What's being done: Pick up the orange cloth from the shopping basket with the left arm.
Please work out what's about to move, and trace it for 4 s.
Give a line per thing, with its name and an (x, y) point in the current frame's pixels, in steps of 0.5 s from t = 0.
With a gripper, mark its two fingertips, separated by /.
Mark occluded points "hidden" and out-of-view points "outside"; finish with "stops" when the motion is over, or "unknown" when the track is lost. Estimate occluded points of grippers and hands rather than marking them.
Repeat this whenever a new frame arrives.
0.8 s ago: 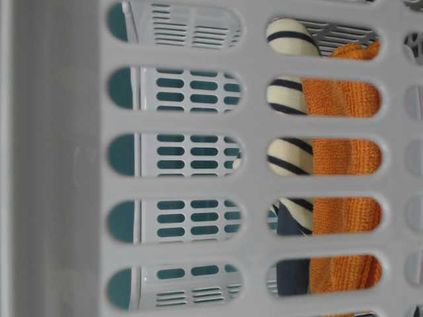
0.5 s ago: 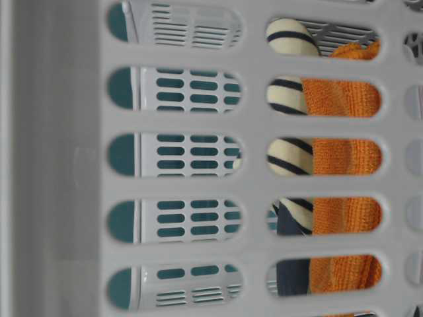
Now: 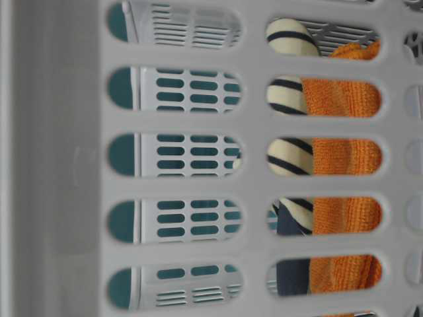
orange knitted cloth: (352, 180) (352, 180) (352, 180) (352, 180) (352, 177) (324, 179) hidden hidden hidden
robot gripper: outside outside (197, 222)/(191, 210) (331, 191)/(309, 185) (379, 192)/(361, 185) (348, 191)/(339, 185) outside outside outside

